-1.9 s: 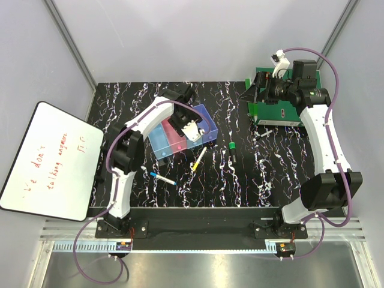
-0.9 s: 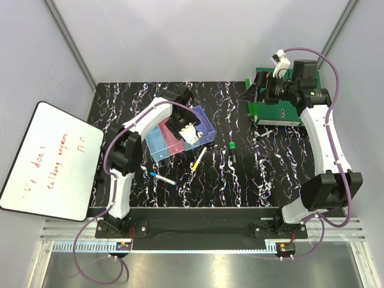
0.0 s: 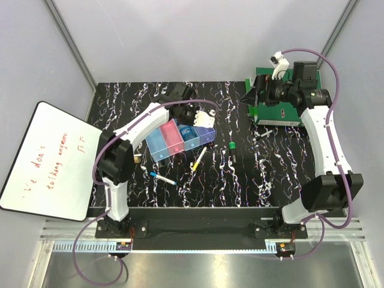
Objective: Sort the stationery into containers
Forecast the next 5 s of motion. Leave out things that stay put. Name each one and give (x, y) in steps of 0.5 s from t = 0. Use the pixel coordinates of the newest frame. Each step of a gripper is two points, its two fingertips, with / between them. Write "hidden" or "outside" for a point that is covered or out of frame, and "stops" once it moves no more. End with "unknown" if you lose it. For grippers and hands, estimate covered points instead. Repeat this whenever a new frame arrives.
four-compartment coloured organizer: (179, 134) (179, 134) (179, 134) (179, 134) (179, 134) (179, 133) (183, 132) (194, 131) (200, 130) stops
round blue jar: (187, 133) (187, 133) (187, 133) (187, 133) (187, 133) (187, 132) (190, 131) (201, 133) (207, 133) stops
robot's left gripper: (191, 121)/(191, 122) (182, 114)/(185, 119) (171, 119)/(177, 123) (169, 115)/(174, 119) (168, 113)/(174, 117) (172, 114)/(173, 116) (182, 115)/(182, 116) (203, 117)/(203, 118) (202, 112)/(202, 113) (196, 102)/(199, 112) (163, 115)/(166, 127)

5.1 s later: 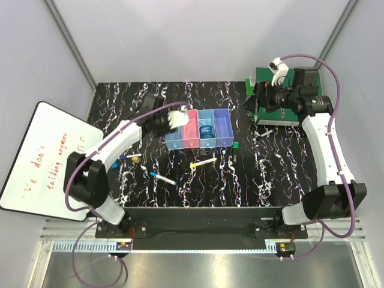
small tan eraser: (136, 160) (136, 160) hidden hidden (137, 160) (138, 159) (160, 133) hidden hidden hidden (201, 120)
robot's left gripper: (160, 119)/(164, 131) (146, 144)/(146, 156) (140, 156)/(139, 167) (139, 156)/(138, 165) (136, 159)/(135, 162) (136, 159)/(135, 161) (165, 128)/(165, 130) (199, 111)/(199, 112) (202, 115)/(202, 117) (203, 112)/(203, 122) (197, 102)/(200, 115)
robot's right gripper: (241, 107)/(256, 104) (242, 108)/(257, 104) (242, 108)/(257, 104) (242, 109)/(257, 105) (242, 109)/(257, 105) (242, 109)/(257, 106) (243, 109)/(259, 105) (244, 109)/(261, 105) (244, 109)/(261, 105) (244, 109)/(261, 105) (244, 118)/(260, 115)

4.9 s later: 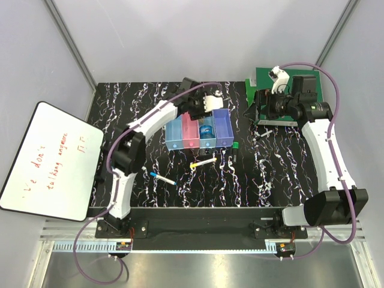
robot's left gripper: (201, 104)/(202, 115) (156, 109)/(165, 125) (148, 115)/(158, 130) (144, 117)/(154, 133) (141, 118)/(152, 133) (140, 117)/(151, 133) (139, 117)/(150, 133) (139, 117)/(150, 133) (137, 117)/(148, 132) stops
robot's right gripper: (244, 115)/(260, 111) (249, 149)/(267, 150) (260, 142)/(278, 143) (259, 140)/(273, 141) (255, 134)/(270, 135) (253, 137)/(268, 137) (255, 139)/(269, 139) (256, 139)/(266, 139) (258, 139)/(263, 139) (259, 140)/(262, 140) (260, 148)/(262, 148)

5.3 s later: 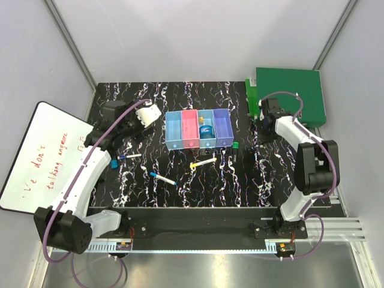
black-capped white marker: (264, 139) hidden hidden (226, 126) (224, 130) stops
robot's left gripper: (135, 115)/(146, 131) (145, 125)/(156, 139) (148, 124)/(160, 137) (146, 126)/(158, 139) (136, 136)/(149, 148) (125, 138)/(134, 154) (119, 135)/(124, 152) (125, 145)/(126, 161) (126, 148)/(125, 164) (123, 147)/(121, 161) (123, 155)/(121, 162)
robot's right gripper: (261, 142)/(263, 142) (253, 117)/(256, 116) (234, 123)/(236, 122) (222, 126)/(224, 125) (223, 132)/(226, 131) (221, 132)/(227, 130) (221, 124)/(228, 121) (222, 117)/(229, 114) (222, 115)/(229, 112) stops

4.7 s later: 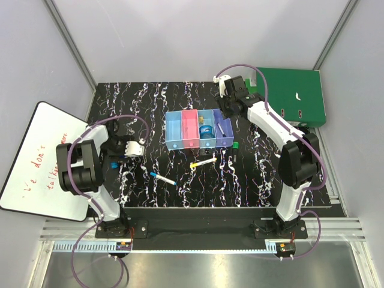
dark-blue-capped white marker: (130, 157) (131, 157) (133, 151) (156, 120) (187, 103) hidden hidden (207, 101) (207, 101) (208, 100) (211, 101)
robot's left gripper: (123, 150)/(121, 163) (122, 158)/(122, 162) (125, 153)/(125, 154) (154, 130)/(155, 131) (180, 107)/(181, 108) (201, 102)/(202, 103) (207, 101)/(207, 102) (205, 110)/(205, 111) (205, 109)/(205, 109) (205, 107)/(206, 109) (202, 108)/(206, 116)
robot's right gripper: (222, 114)/(230, 111) (223, 113)/(230, 110) (223, 113)/(231, 110) (215, 110)/(229, 104) (202, 109)/(214, 99) (198, 103)/(208, 92) (199, 101)/(210, 91) (200, 95)/(210, 86) (202, 92)/(210, 86) (203, 88)/(205, 86) (205, 87)/(207, 86)

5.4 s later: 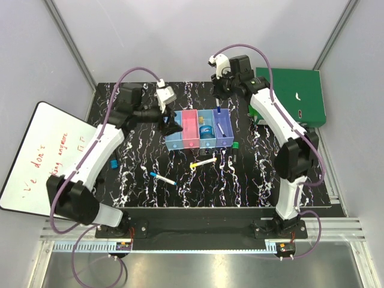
dark-blue-capped white marker: (218, 104) (224, 121) (226, 129) stops
blue-capped black highlighter: (113, 158) (113, 158) (113, 158) (113, 158) (113, 158) (113, 158) (113, 158) (113, 158) (112, 157) (118, 148) (125, 137)
robot's left gripper: (177, 116)/(183, 129) (158, 127)/(164, 143) (156, 133)/(161, 149) (142, 135)/(151, 148) (123, 148)/(135, 154) (114, 161)/(127, 163) (110, 162)/(123, 162) (108, 165)/(120, 165) (112, 163)/(115, 163) (119, 156)/(123, 156) (135, 129)/(138, 132)
robot's right gripper: (213, 95)/(215, 93) (220, 112)/(221, 111) (220, 130)/(228, 126) (221, 122)/(233, 116) (232, 123)/(247, 117) (235, 128)/(250, 121) (237, 128)/(252, 122) (236, 125)/(250, 118) (235, 124)/(250, 119) (234, 121)/(250, 115) (220, 123)/(233, 115)

